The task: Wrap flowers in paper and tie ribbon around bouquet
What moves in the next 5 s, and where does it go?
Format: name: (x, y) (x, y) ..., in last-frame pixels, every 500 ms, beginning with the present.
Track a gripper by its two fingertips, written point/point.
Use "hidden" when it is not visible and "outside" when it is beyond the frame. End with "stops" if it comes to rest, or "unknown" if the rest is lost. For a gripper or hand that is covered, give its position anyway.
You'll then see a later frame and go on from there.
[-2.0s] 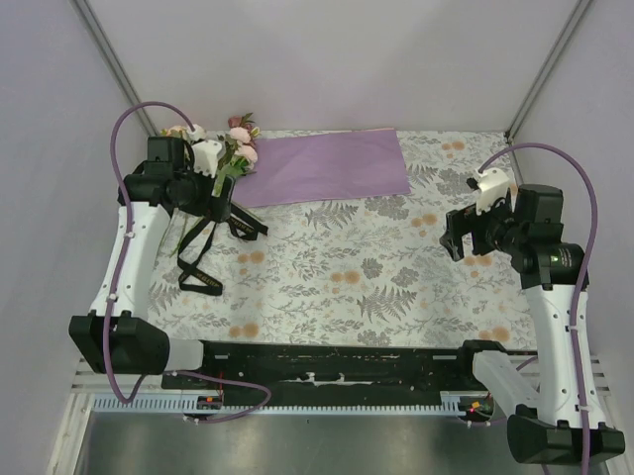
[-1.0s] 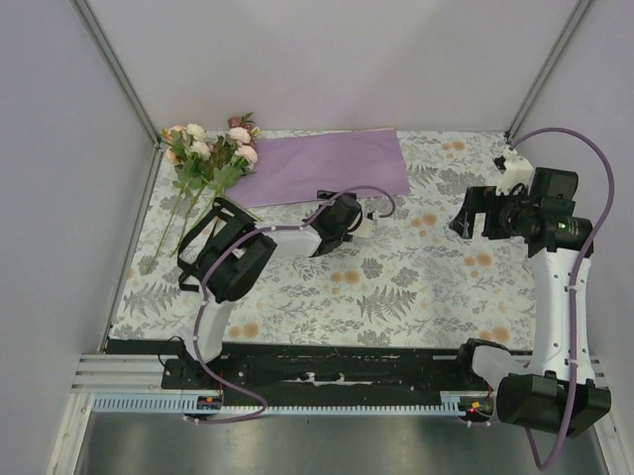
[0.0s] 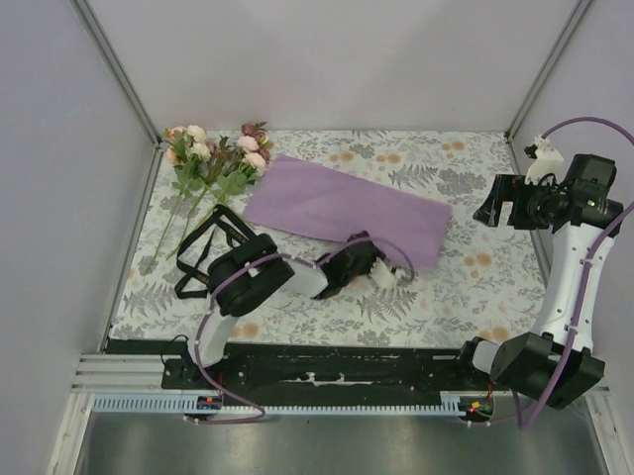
purple and pink wrapping paper: (347, 211) (378, 268) (367, 272) (390, 253) (402, 240) (407, 231) (412, 221) (394, 219) (369, 220) (362, 220) (362, 220)
robot's left gripper: (368, 233)/(368, 233) (383, 311)/(383, 311) (351, 262)/(346, 280) (301, 259)/(294, 290) (302, 236)/(314, 266) (312, 233)/(333, 250) (296, 219)/(320, 229) (303, 241)/(321, 254) (316, 289)/(316, 309) (338, 290)/(337, 305) (347, 295)/(346, 310)
robot's right gripper: (476, 214)/(507, 216) (456, 234)/(476, 238) (450, 239)/(467, 245) (446, 238)/(462, 245) (458, 216)/(478, 224) (480, 212)/(506, 214) (466, 226)/(484, 230) (401, 255)/(412, 266) (399, 251)/(405, 257) (394, 263)/(397, 266) (392, 266)/(397, 270)

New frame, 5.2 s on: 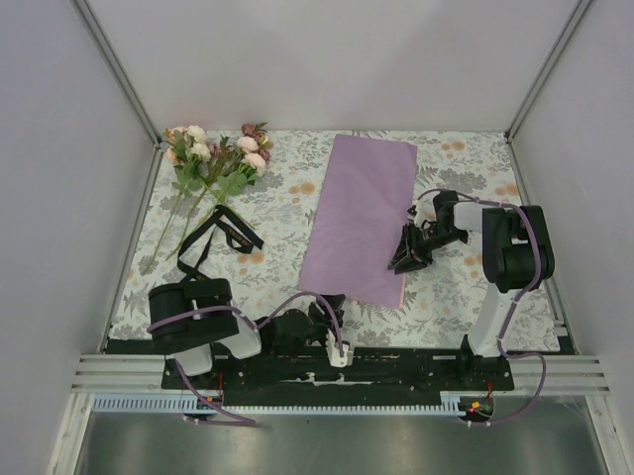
purple and pink wrapping paper: (362, 220) (362, 220) (362, 220) (364, 222) (367, 225) (360, 226) (350, 228) (357, 234) (397, 228) (395, 241) (392, 242)
robot's left gripper: (347, 296)/(345, 310) (350, 294)/(349, 305) (349, 290)/(348, 297) (356, 286)/(355, 293) (360, 260)/(360, 260) (341, 234)/(341, 234) (340, 244)/(340, 244) (347, 254)/(347, 254) (306, 222)/(326, 243) (243, 219)/(262, 213) (243, 237)/(261, 228)
robot's right gripper: (388, 268)/(394, 271) (387, 269)/(393, 272) (388, 268)/(393, 272) (388, 269)/(394, 273) (417, 207)/(431, 217) (416, 226)/(430, 240) (385, 220)/(397, 240) (383, 209)/(384, 213) (400, 169)/(400, 169) (335, 204)/(335, 204) (311, 218)/(311, 218)

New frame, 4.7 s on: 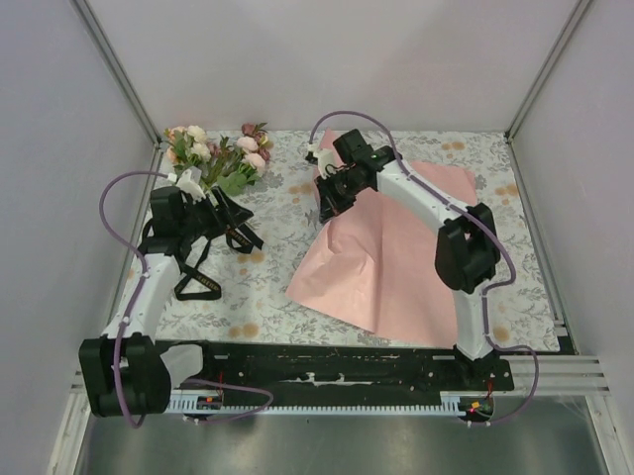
purple and pink wrapping paper: (392, 245) (392, 241) (392, 237) (392, 237) (392, 238) (392, 238) (387, 239) (371, 241) (366, 236) (371, 225) (365, 221)
robot's left gripper: (235, 221)/(252, 213) (244, 243)/(262, 235) (251, 233)/(272, 239) (285, 198)/(303, 201) (300, 171)/(317, 171) (320, 165)/(327, 163) (299, 179)/(299, 179) (285, 190)/(285, 190) (284, 186)/(284, 186) (285, 187)/(285, 187) (290, 250)/(290, 250)
robot's right gripper: (322, 219)/(322, 219) (301, 203)/(309, 202) (355, 208)/(373, 205) (468, 228)/(490, 237) (470, 262)/(493, 266) (476, 275)/(502, 274) (424, 289)/(441, 267) (364, 318)/(365, 287) (357, 333)/(352, 299) (368, 302)/(368, 302) (427, 259)/(427, 259)

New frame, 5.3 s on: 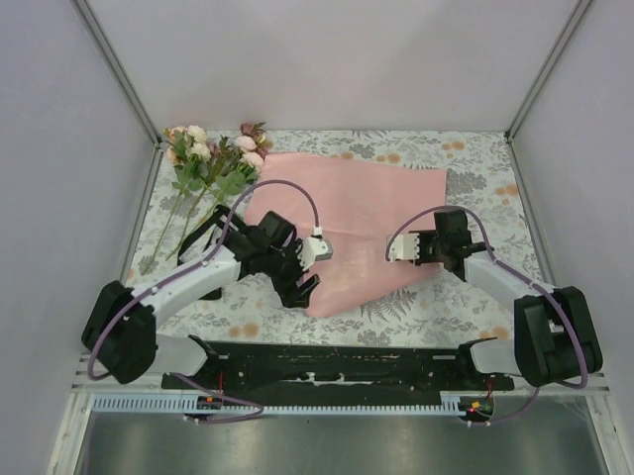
purple and pink wrapping paper: (349, 226) (354, 230) (360, 231) (375, 234) (394, 234) (390, 234) (387, 233) (378, 234) (360, 253) (351, 252) (350, 251)
robot's left gripper: (298, 280)/(307, 303) (264, 238)/(268, 268) (256, 291)/(247, 312) (324, 327)/(324, 327) (365, 311)/(370, 335) (282, 198)/(301, 203) (281, 179)/(300, 185) (286, 189)/(299, 194) (266, 222)/(278, 227) (213, 150)/(237, 158) (172, 188)/(188, 188)
robot's right gripper: (428, 247)/(428, 236) (459, 185)/(472, 156) (432, 264)/(449, 246) (461, 247)/(487, 243) (476, 254)/(502, 255) (483, 270)/(504, 270) (484, 260)/(497, 257) (479, 245)/(489, 239) (458, 253)/(468, 245) (445, 244)/(465, 233) (408, 246)/(424, 237)

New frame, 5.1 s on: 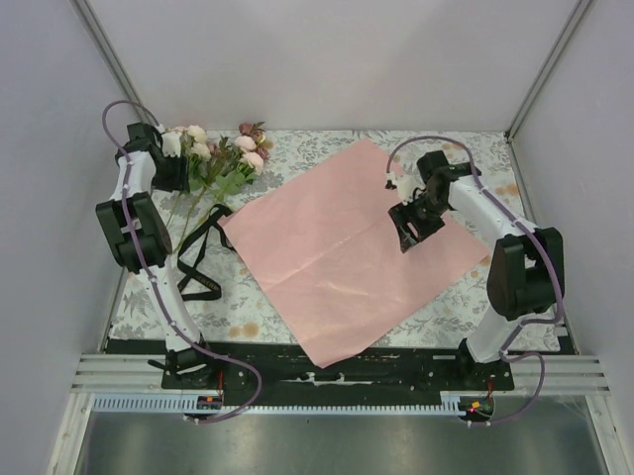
cream white flower stem: (180, 188) (178, 184) (259, 131) (343, 168) (358, 197) stops
light pink flower stem: (225, 188) (225, 188) (225, 188) (225, 188) (225, 188) (225, 188) (225, 188) (225, 188) (219, 178) (208, 154) (242, 123)
robot's left gripper: (174, 191)/(189, 192) (181, 193)/(181, 193) (246, 107)/(246, 107) (365, 193)/(365, 193) (360, 199)/(369, 197) (287, 158)/(311, 160) (202, 184)/(217, 186) (213, 186)/(222, 187) (226, 191)/(231, 192) (203, 148)/(203, 148) (282, 141)/(282, 141)
robot's right gripper: (402, 250)/(418, 240) (390, 254)/(404, 245) (404, 219)/(419, 213) (430, 231)/(447, 228) (431, 235)/(448, 231) (428, 230)/(444, 227) (409, 229)/(423, 227) (409, 228)/(423, 228) (409, 229)/(422, 229) (404, 235)/(417, 234) (404, 237)/(408, 237)

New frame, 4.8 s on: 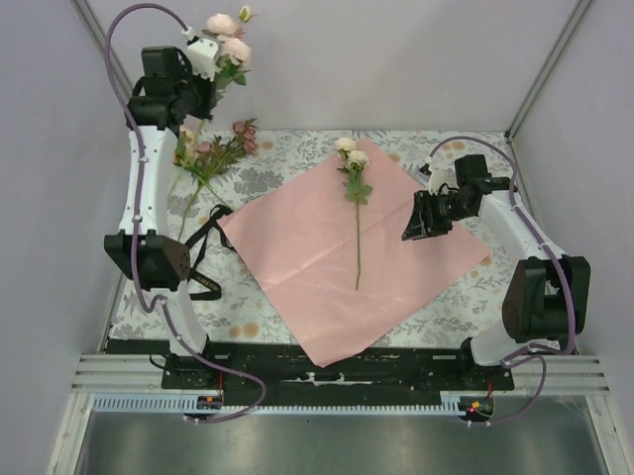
purple and pink wrapping paper: (350, 251) (350, 251) (353, 251) (358, 250) (361, 248) stops
cream white flower stem: (356, 200) (356, 200) (364, 201) (374, 202) (386, 204) stops
light pink flower stem: (211, 94) (284, 160) (335, 193) (349, 186) (359, 195) stops
peach flower stem: (194, 168) (194, 168) (194, 168) (194, 168) (194, 168) (194, 168) (194, 168) (193, 160) (186, 116) (309, 139) (374, 179)
robot's left gripper: (217, 103)/(217, 103) (305, 182)/(305, 182) (339, 194)/(339, 194) (353, 186)/(353, 186) (359, 195)/(369, 196) (261, 163)/(283, 166) (188, 178)/(206, 171) (211, 190)/(213, 188) (197, 138)/(197, 138) (307, 140)/(307, 140) (372, 205)/(372, 205)
robot's right gripper: (403, 237)/(411, 237) (409, 250)/(409, 250) (413, 261)/(413, 261) (413, 262)/(413, 262) (413, 261)/(413, 261) (418, 245)/(418, 245) (421, 231)/(422, 231) (422, 233)/(425, 233) (422, 234)/(424, 233) (422, 237)/(427, 236) (432, 237)/(438, 237)

